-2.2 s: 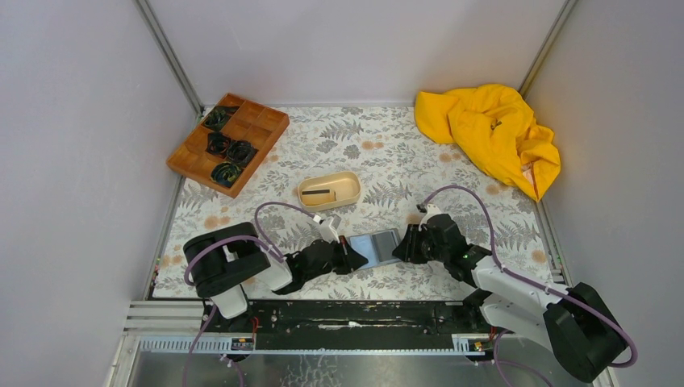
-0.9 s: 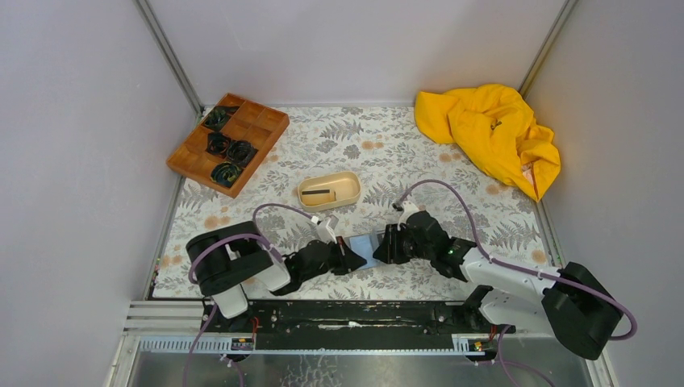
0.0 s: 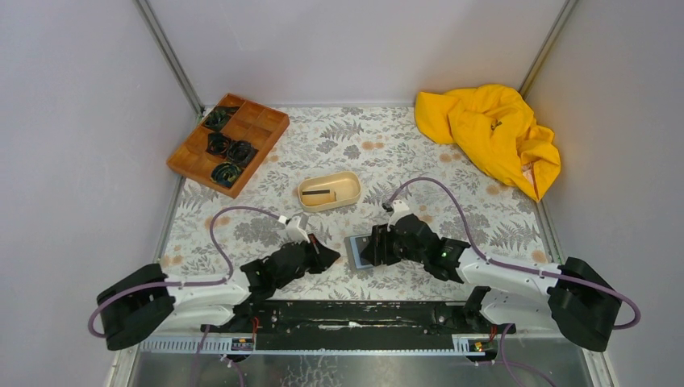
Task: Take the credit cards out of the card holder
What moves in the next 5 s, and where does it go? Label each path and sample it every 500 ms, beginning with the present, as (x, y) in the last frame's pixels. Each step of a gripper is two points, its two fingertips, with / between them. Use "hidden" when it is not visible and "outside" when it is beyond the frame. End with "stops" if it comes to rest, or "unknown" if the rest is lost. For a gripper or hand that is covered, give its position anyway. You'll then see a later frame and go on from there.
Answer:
robot's left gripper: (340, 254)/(340, 254) (358, 257)/(358, 257) (360, 250)/(360, 250) (360, 252)/(360, 252) (358, 253)/(358, 253) (357, 253)/(357, 253) stops
robot's right gripper: (361, 254)/(374, 249) (377, 243)/(377, 243) (384, 244)/(384, 244) (381, 247)/(383, 246) (374, 248)/(386, 246) (367, 251)/(376, 249) (368, 257)/(374, 255) (368, 260)/(373, 258) (366, 258)/(366, 258) (369, 253)/(369, 253) (381, 247)/(381, 247)

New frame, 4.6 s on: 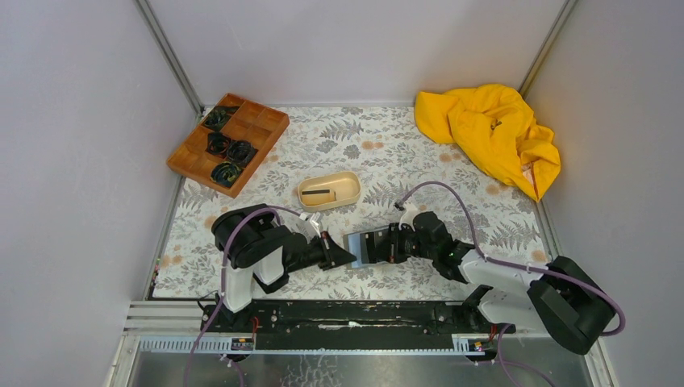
black credit card: (375, 247) (374, 253) (372, 259) (373, 276) (371, 277) (370, 277) (365, 263) (360, 240) (360, 235) (360, 233) (352, 222)
robot's left gripper: (356, 256)/(356, 256) (353, 258)/(354, 257) (353, 232)/(362, 238) (354, 254)/(361, 262) (358, 263)/(362, 271) (363, 274)/(364, 275) (362, 262)/(362, 262) (350, 241)/(350, 241) stops
robot's right gripper: (372, 253)/(372, 253) (382, 242)/(382, 242) (378, 257)/(378, 257) (380, 283)/(380, 283) (377, 282)/(377, 282) (376, 282)/(376, 282) (376, 272)/(379, 262) (376, 261)/(379, 253) (374, 254)/(375, 249) (371, 247)/(372, 245) (370, 245)/(371, 242)

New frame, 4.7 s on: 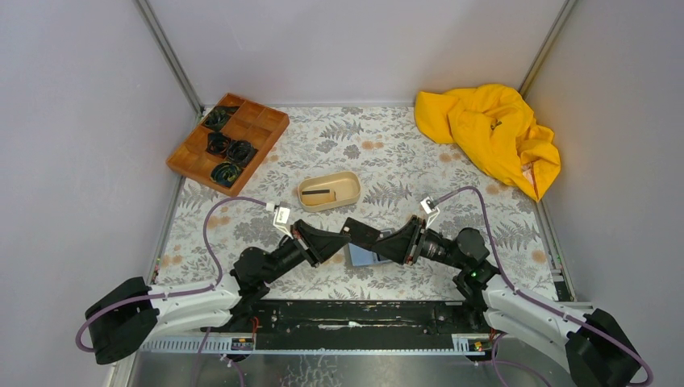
black credit card: (361, 234) (343, 212) (325, 189) (311, 179) (318, 184) (324, 191) (323, 194) stops
robot's left gripper: (350, 236)/(350, 236) (351, 238)/(351, 238) (325, 233)/(328, 235) (320, 239)/(324, 240) (317, 240)/(319, 241) (314, 237)/(321, 240) (313, 235)/(322, 240) (311, 235)/(323, 241) (311, 236)/(323, 242) (320, 241)/(332, 246) (350, 254)/(356, 256)
robot's right gripper: (371, 247)/(372, 243) (370, 243)/(370, 243) (354, 209)/(354, 209) (319, 181)/(319, 181) (326, 182)/(326, 182) (333, 192)/(333, 192) (332, 195)/(332, 195) (321, 197)/(323, 196) (324, 197)/(329, 196) (345, 188)/(346, 188) (386, 233)/(386, 233)

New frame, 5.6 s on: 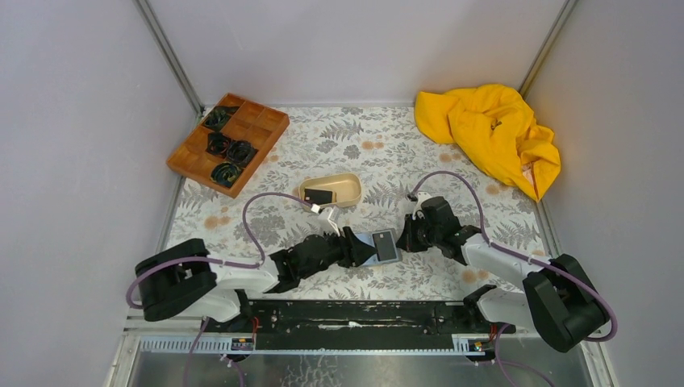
black credit card: (384, 246) (384, 246) (382, 246) (381, 245) (381, 245) (379, 245) (377, 245) (370, 245) (364, 246) (358, 245) (357, 239)
robot's left gripper: (367, 247)/(376, 248) (370, 250)/(379, 250) (371, 250)/(381, 249) (371, 248)/(382, 247) (376, 248)/(385, 247) (378, 249)/(386, 247) (378, 245)/(385, 242) (367, 247)/(373, 244) (365, 248)/(365, 248) (354, 248)/(354, 248) (355, 243)/(355, 243)
robot's right gripper: (398, 244)/(398, 244) (398, 244)/(398, 244) (394, 245)/(394, 245) (394, 246)/(394, 246) (392, 246)/(392, 246) (392, 246)/(392, 246) (391, 246)/(391, 246) (391, 246)/(391, 246) (391, 246)/(391, 246) (391, 246)/(391, 246) (379, 250)/(384, 246)

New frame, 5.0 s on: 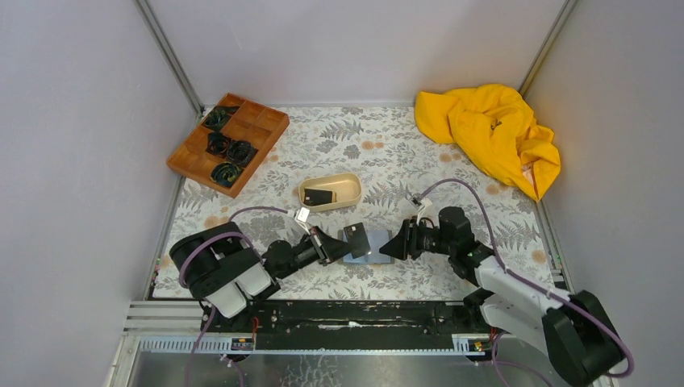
black credit card: (357, 239) (362, 240) (368, 240) (371, 241) (376, 246) (377, 257) (377, 263) (377, 254) (376, 243) (369, 236) (372, 236)
robot's left gripper: (355, 243)/(355, 243) (366, 244)/(366, 244) (369, 244)/(369, 244) (370, 244)/(370, 244) (374, 246)/(375, 245) (375, 247)/(376, 252) (380, 256)/(380, 257) (378, 246)/(378, 246) (375, 233)/(375, 233) (366, 229)/(366, 229) (368, 229)/(368, 229)
robot's right gripper: (380, 250)/(385, 246) (380, 251)/(383, 247) (381, 252)/(384, 248) (381, 252)/(384, 249) (383, 253)/(383, 253) (385, 268)/(385, 268) (385, 273)/(385, 273) (386, 264)/(389, 255) (386, 248)/(388, 242) (387, 245)/(387, 241) (386, 242)/(385, 239)

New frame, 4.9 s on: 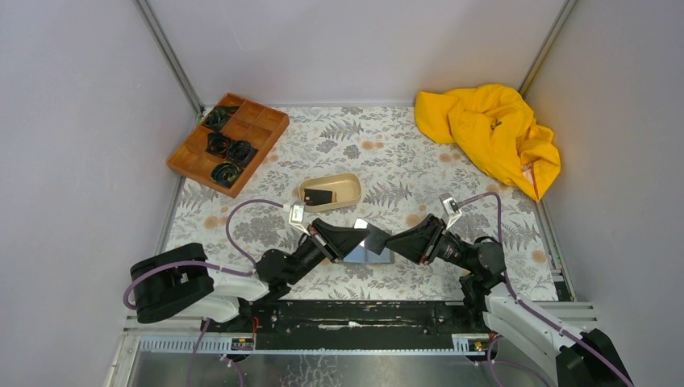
black credit card: (372, 236) (372, 235) (366, 227) (335, 183) (320, 186) (320, 187) (320, 190) (318, 194) stops
robot's left gripper: (367, 229)/(367, 229) (370, 229)/(370, 229) (344, 231)/(347, 235) (313, 222)/(309, 225) (317, 232)/(324, 233) (310, 232)/(317, 231) (305, 234)/(313, 232) (304, 235)/(313, 233) (304, 236)/(315, 234) (340, 255)/(340, 255) (362, 251)/(362, 251)
robot's right gripper: (386, 243)/(386, 239) (384, 240)/(384, 240) (380, 232)/(380, 232) (346, 182)/(346, 182) (327, 180)/(327, 180) (327, 179)/(327, 179) (328, 183)/(328, 183) (325, 188)/(328, 188) (330, 183)/(336, 183) (371, 199)/(371, 199) (395, 256)/(395, 256)

